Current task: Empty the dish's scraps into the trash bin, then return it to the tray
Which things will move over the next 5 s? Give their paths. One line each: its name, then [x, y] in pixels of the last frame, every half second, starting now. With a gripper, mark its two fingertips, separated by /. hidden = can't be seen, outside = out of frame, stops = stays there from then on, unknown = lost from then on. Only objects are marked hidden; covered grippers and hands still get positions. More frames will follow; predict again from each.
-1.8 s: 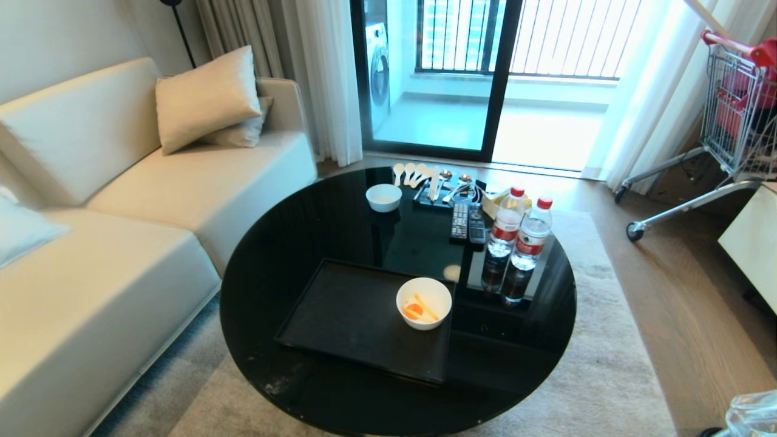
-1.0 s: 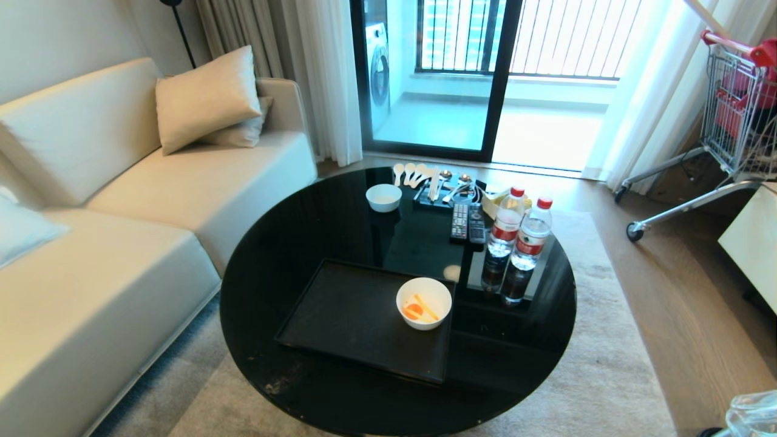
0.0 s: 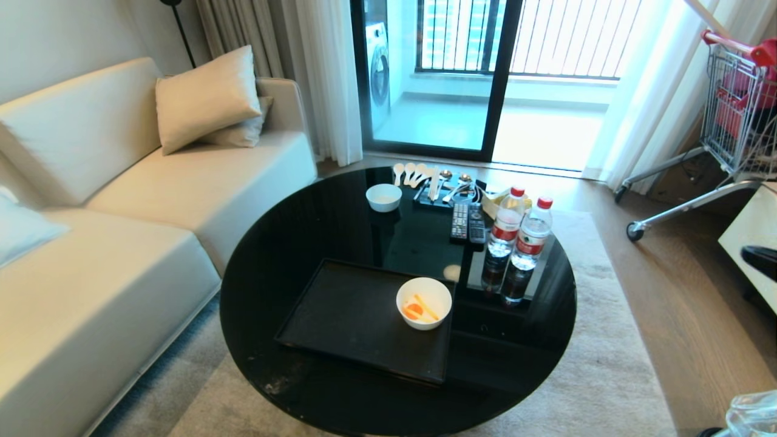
robot's right gripper: [725, 266]/[727, 265] [570, 238]/[571, 238] [481, 236]/[481, 236] [444, 274]/[445, 274] [444, 306]/[445, 306] [432, 307]/[434, 307] [417, 307]/[447, 313] [408, 302]/[448, 311] [419, 299]/[462, 304] [422, 308]/[466, 312] [422, 312]/[467, 316]

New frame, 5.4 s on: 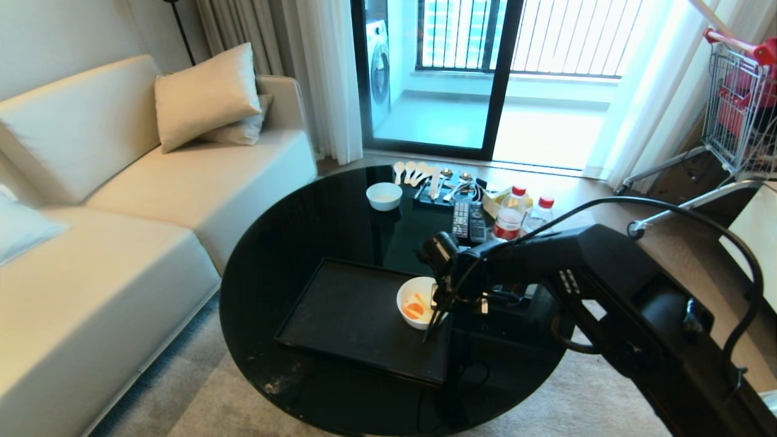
white bowl: [424, 303] [426, 305] [427, 307] [441, 299] [455, 290] [524, 320] [601, 357] [674, 391] [675, 398] [677, 405] [676, 408]
orange carrot slice: [413, 311] [416, 313] [420, 316] [432, 307] [444, 297] [507, 328] [578, 365] [645, 400] [646, 408] [647, 415] [646, 418]
yellow vegetable strip: [426, 307] [429, 310] [431, 312] [445, 303] [458, 295] [525, 326] [599, 363] [669, 399] [668, 405] [668, 412] [667, 415]
yellow vegetable strip: [419, 316] [422, 318] [425, 320] [438, 312] [451, 303] [517, 337] [591, 377] [660, 416] [660, 423] [660, 430] [660, 433]
robot's right gripper: [428, 317]/[462, 319] [445, 324]/[446, 324] [441, 326]/[442, 326] [446, 318]/[448, 319] [470, 309]/[472, 310] [536, 308]/[538, 309] [637, 352]/[639, 353] [700, 426]/[702, 427] outside outside outside

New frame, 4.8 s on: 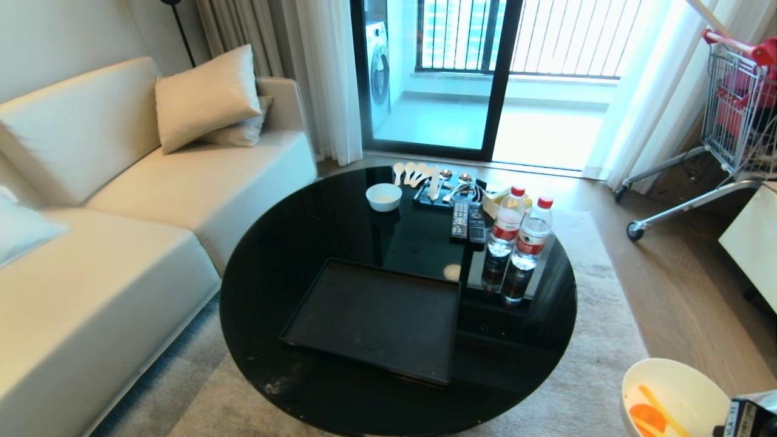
white bowl: [677, 409] [675, 405] [671, 404] [669, 406] [666, 405] [662, 400] [658, 395] stops
black rectangular tray: [374, 319] [376, 307] [376, 280] [376, 257] [376, 252] [376, 251] [376, 251] [344, 262] [248, 293] [151, 325] [54, 375]
orange carrot slice: [647, 420] [644, 415] [640, 415] [639, 417] [636, 416] [632, 411] [629, 405] stops
yellow vegetable strip: [668, 416] [665, 412] [661, 411] [659, 412] [657, 412] [653, 408] [650, 403] stops
yellow vegetable strip: [660, 435] [659, 431] [655, 431] [653, 432] [651, 431] [649, 428] [645, 423] stops
robot's right gripper: outside [697, 436]/outside [693, 435]/[696, 436] [692, 436]/outside [689, 436]/outside [685, 427]/[687, 429] [678, 420]/[681, 421] [676, 422]/[678, 423] [675, 424]/[677, 425] stops

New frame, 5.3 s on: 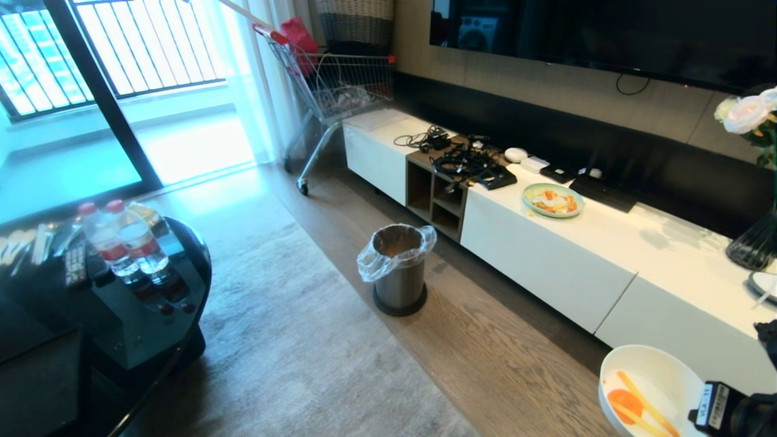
white bowl: [653, 396] [649, 392] [645, 390] [645, 392] [645, 395] [643, 397] [641, 399] [641, 399] [629, 388] [618, 387] [607, 375]
orange carrot slice: [625, 407] [621, 404] [617, 402] [617, 404] [617, 407] [615, 409] [614, 410] [614, 410] [600, 398] [589, 399] [578, 385]
yellow vegetable strip: [647, 404] [643, 401] [639, 398] [639, 401] [639, 403] [637, 405] [635, 407] [635, 406] [623, 394] [611, 393] [600, 380]
yellow vegetable strip: [641, 424] [637, 420] [634, 418] [634, 420] [634, 422] [632, 424] [631, 426] [631, 425] [618, 415] [607, 415] [596, 400]
robot's right gripper: [675, 427]/[677, 428] [669, 420]/[671, 421] [666, 421]/[669, 422] [667, 423]/[669, 425] [667, 424]/[670, 426] [667, 427]/[669, 428] [665, 428]/[667, 429] [665, 428]/[668, 429] [652, 409]/[654, 410] [635, 411]/[637, 412] [632, 410]/[635, 411]

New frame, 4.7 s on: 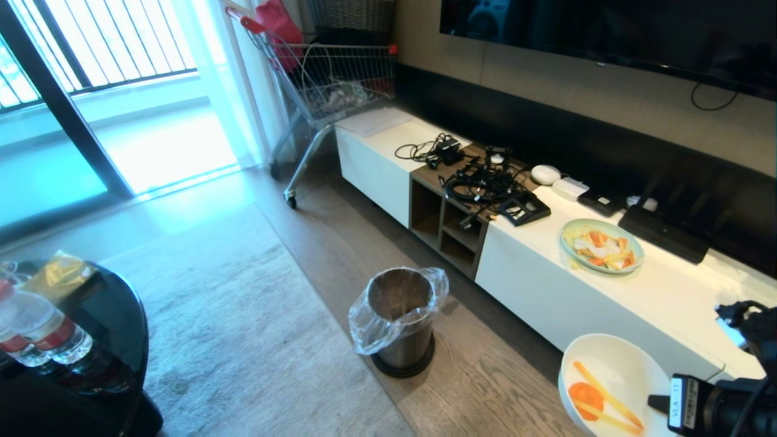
white bowl: [616, 388] [603, 368] [591, 347] [583, 330] [579, 312] [578, 294] [578, 282] [578, 274] [571, 248] [563, 222] [539, 184]
orange carrot slice: [586, 401] [574, 378] [562, 355] [553, 337] [550, 320] [551, 302] [551, 291] [550, 282] [543, 257] [537, 233] [514, 197]
yellow vegetable strip: [608, 395] [596, 372] [583, 350] [575, 333] [572, 314] [571, 296] [572, 284] [570, 275] [563, 250] [556, 225] [532, 187]
yellow vegetable strip: [605, 416] [591, 393] [578, 369] [570, 351] [567, 332] [566, 314] [566, 301] [564, 292] [558, 268] [551, 243] [528, 206]
robot's right gripper: [636, 413]/[638, 413] [627, 400]/[629, 401] [603, 363]/[605, 363] [599, 347]/[601, 347] [595, 332]/[597, 333] [594, 314]/[596, 314] [596, 298]/[598, 299] [596, 300]/[598, 300] [597, 301]/[599, 302] [584, 251]/[586, 251] [564, 171]/[566, 172]

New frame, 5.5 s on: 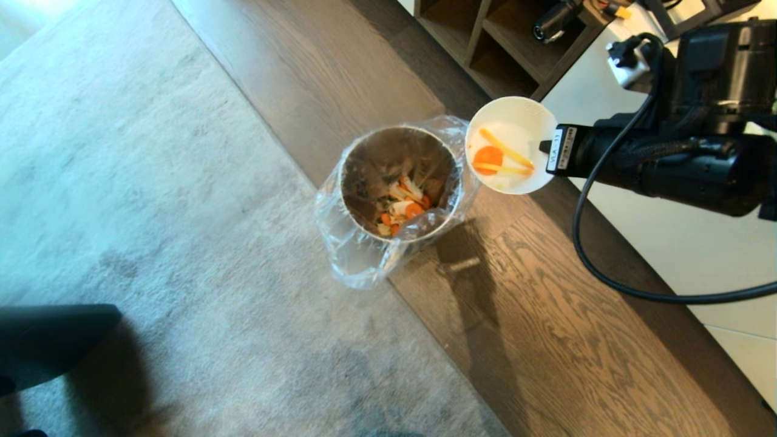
white bowl: [512, 146] [479, 133] [452, 123] [425, 115] [414, 101] [405, 98] [398, 99] [394, 100] [399, 90] [396, 83] [391, 78]
orange carrot slice: [488, 160] [457, 148] [436, 135] [414, 124] [409, 110] [399, 106] [391, 107] [382, 108] [383, 99] [381, 91] [379, 85]
yellow vegetable strip: [506, 149] [475, 135] [449, 120] [426, 108] [413, 93] [403, 90] [396, 92] [390, 91] [396, 82] stops
yellow vegetable strip: [501, 169] [471, 157] [449, 143] [425, 132] [419, 115] [411, 108] [404, 108] [397, 107] [398, 100] [409, 146] [421, 203]
robot's right gripper: [532, 156]/[534, 156] [499, 139]/[501, 139] [473, 110]/[475, 109] [442, 95]/[444, 94] [436, 73]/[439, 72] [417, 73]/[419, 71] [414, 69]/[416, 67] [409, 67]/[411, 65] [411, 55]/[413, 53] [415, 50]/[417, 48] [407, 38]/[409, 36]

